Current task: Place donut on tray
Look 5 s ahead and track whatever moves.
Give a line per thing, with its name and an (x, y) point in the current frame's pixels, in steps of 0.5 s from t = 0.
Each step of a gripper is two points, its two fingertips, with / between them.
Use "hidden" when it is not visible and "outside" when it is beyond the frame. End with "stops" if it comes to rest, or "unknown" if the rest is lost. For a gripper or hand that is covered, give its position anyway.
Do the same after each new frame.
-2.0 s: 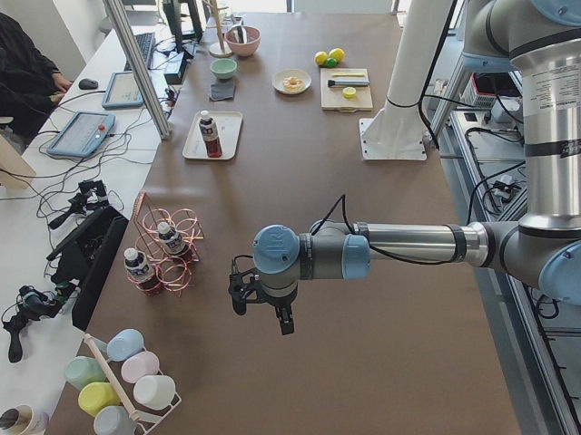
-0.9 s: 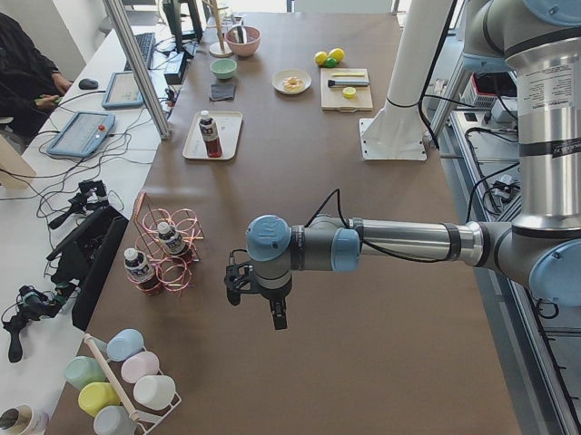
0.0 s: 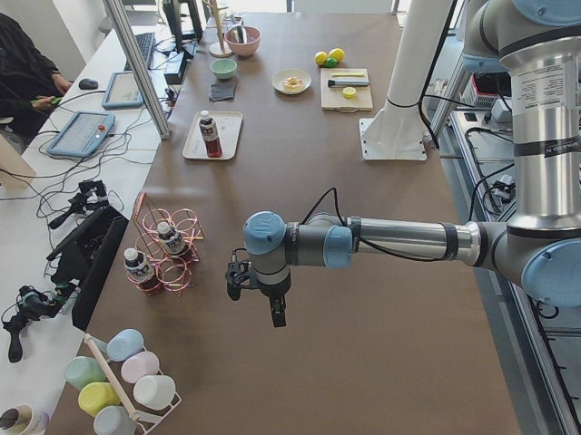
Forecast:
right gripper (background): outside outside outside outside outside (286, 17)/(286, 14) (287, 38)/(287, 34) (288, 61)/(288, 56) (291, 71)/(291, 67) stops

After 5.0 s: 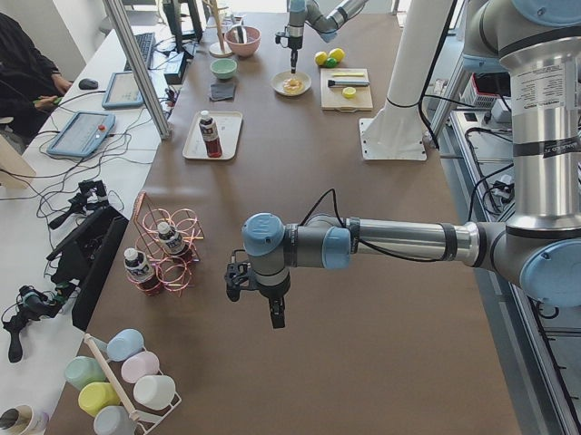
cream round plate: (291, 82) (286, 73) (273, 72) (249, 84) (229, 95) (224, 105) (219, 115) (215, 122) stops
golden glazed donut: (292, 84) (287, 75) (274, 74) (250, 86) (230, 98) (225, 108) (219, 118) (215, 125) stops
left gripper (foreground): (279, 328)/(279, 323) (278, 326)/(278, 321) (277, 325)/(277, 320) (276, 325)/(276, 319) (276, 324)/(276, 319) (275, 324)/(275, 319) (275, 324)/(275, 318) (273, 323)/(273, 318) (270, 321)/(270, 316) (267, 319)/(267, 314) (265, 317)/(265, 312)
right gripper (background): (293, 73)/(293, 72) (289, 64)/(289, 63) (278, 63)/(279, 61) (258, 74)/(260, 72) (242, 85)/(244, 83) (237, 94)/(240, 93) (232, 102)/(235, 102) (226, 108)/(233, 107) (222, 101)/(238, 99) (231, 78)/(245, 76) (243, 55)/(254, 52)

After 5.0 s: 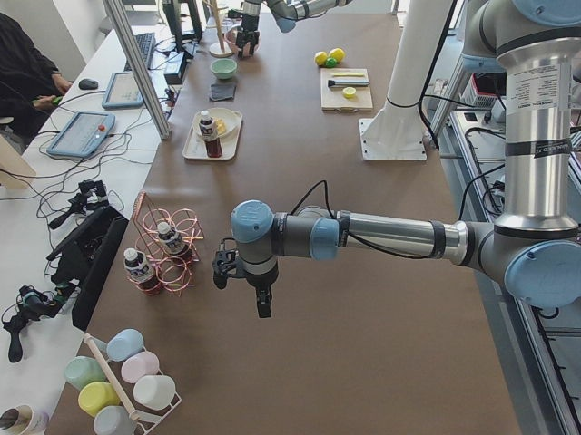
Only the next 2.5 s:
right gripper (background): (240, 57)/(251, 54) (259, 43)/(268, 41) outside outside outside outside

